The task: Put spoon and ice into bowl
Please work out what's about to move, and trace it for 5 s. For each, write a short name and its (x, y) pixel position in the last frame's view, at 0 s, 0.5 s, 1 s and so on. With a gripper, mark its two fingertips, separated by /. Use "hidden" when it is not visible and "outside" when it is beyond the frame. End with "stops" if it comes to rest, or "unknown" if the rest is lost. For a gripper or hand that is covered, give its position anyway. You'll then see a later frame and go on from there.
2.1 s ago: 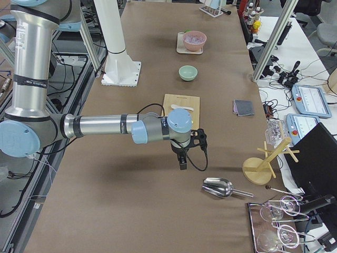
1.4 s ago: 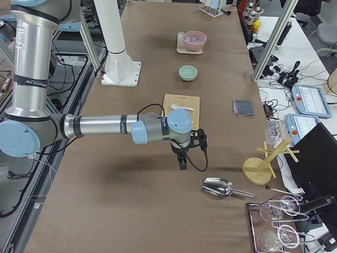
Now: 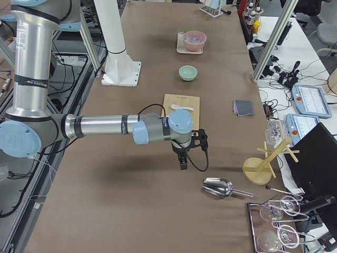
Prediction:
robot's left gripper: outside outside outside outside/(190, 0) (194, 3)/(193, 7) (196, 10)/(197, 13) (197, 19)/(198, 24) (195, 27)/(195, 33) stops
robot's right gripper: (180, 148)/(183, 166) (180, 149)/(183, 167) (180, 149)/(183, 167) (185, 139)/(189, 156) (193, 119)/(197, 134) (194, 103)/(196, 116) (189, 99)/(189, 109) (185, 101)/(185, 109) (185, 103)/(185, 111) (185, 105)/(185, 111) (185, 106)/(185, 110)

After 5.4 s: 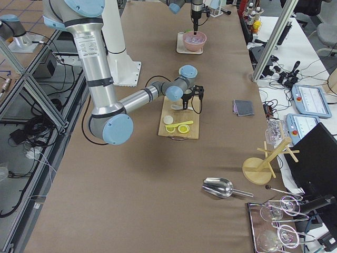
white spoon: (182, 108) (185, 96) (188, 87) (191, 79) (193, 74) (192, 75) (191, 76) hidden hidden hidden hidden
robot's left gripper: (194, 29)/(194, 35) (193, 30)/(193, 36) (192, 32)/(192, 37) (193, 33)/(192, 38) (194, 35)/(194, 40) (196, 39)/(196, 43) (195, 41)/(196, 44) (195, 41)/(195, 44) (194, 42)/(194, 45) stops
robot's right gripper: (185, 107)/(185, 108) (189, 92)/(188, 94) (194, 79)/(193, 81) (194, 73)/(193, 74) (194, 72)/(193, 74) (196, 70)/(192, 75) (197, 71)/(192, 81) (199, 73)/(194, 84) (201, 75)/(196, 85) (201, 79)/(197, 91) (203, 82)/(199, 94)

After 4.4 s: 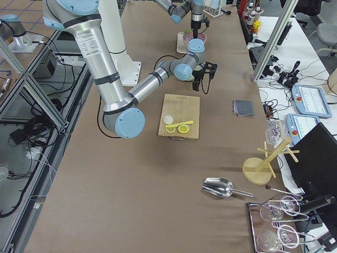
clear ice cube: hidden hidden (192, 42) (192, 42) (192, 42) (192, 42) (192, 42) (192, 42) (193, 44) (194, 47) (196, 50)
robot's left gripper: (193, 42)/(194, 45) (193, 43)/(193, 46) (193, 45)/(193, 46) (193, 45)/(193, 45) (193, 43)/(193, 43) (192, 42)/(192, 44) (190, 44)/(190, 46) (190, 45)/(190, 46) (191, 43)/(192, 44) (198, 38)/(198, 39) (196, 50)/(196, 51)
robot's right gripper: (201, 79)/(197, 90) (202, 81)/(198, 93) (203, 84)/(199, 96) (203, 85)/(199, 97) (203, 85)/(199, 97) (202, 85)/(199, 97) (202, 86)/(198, 98) (202, 87)/(199, 99) (202, 86)/(199, 98) (203, 88)/(200, 100) (202, 99)/(201, 113)

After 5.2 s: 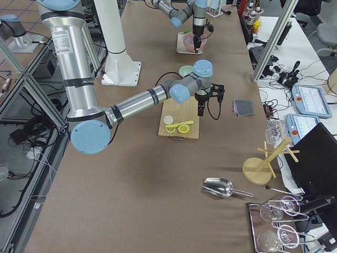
clear ice cube: (196, 52) (191, 66) (188, 73) stops
robot's left gripper: (193, 57)/(194, 59) (188, 65)/(189, 68) (191, 49)/(194, 53) (199, 26)/(199, 28) (197, 11)/(195, 15) (194, 6)/(191, 10) (190, 5)/(188, 9) (188, 3)/(186, 7) stops
robot's right gripper: (202, 104)/(201, 118) (201, 107)/(200, 122) (201, 107)/(200, 121) (201, 109)/(201, 123) (199, 119)/(201, 134) (198, 129)/(201, 146) (194, 144)/(198, 160) (194, 150)/(197, 167) stops

